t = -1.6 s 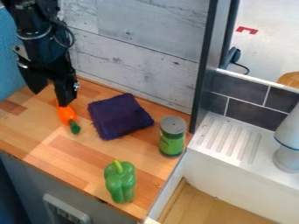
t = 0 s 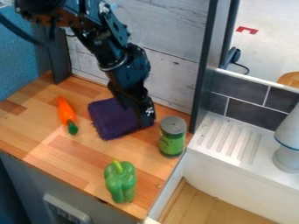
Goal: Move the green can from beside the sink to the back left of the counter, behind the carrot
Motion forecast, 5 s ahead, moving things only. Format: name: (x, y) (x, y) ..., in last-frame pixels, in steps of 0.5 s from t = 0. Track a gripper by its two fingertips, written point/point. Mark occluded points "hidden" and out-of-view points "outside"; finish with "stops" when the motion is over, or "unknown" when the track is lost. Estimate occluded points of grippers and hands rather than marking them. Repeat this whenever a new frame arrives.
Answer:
green can: (172, 137) (172, 137) (172, 137) (173, 137) (176, 137) (169, 135) (134, 117) (98, 95) (75, 81) (75, 79) (78, 81)
black robot gripper: (144, 128)/(124, 110) (161, 136)/(141, 116) (167, 140)/(149, 121) (169, 142)/(153, 123) (171, 145)/(158, 130) (164, 143)/(151, 127) (131, 123)/(116, 110) (96, 102)/(79, 92) (75, 89)/(57, 81) (74, 88)/(57, 80) (77, 88)/(58, 82)

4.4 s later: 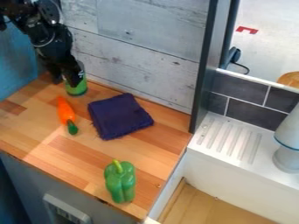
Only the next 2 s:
black robot gripper: (74, 88)/(57, 79) (77, 88)/(58, 82) (79, 82)/(59, 79) (80, 81)/(59, 78) (81, 72)/(62, 68)

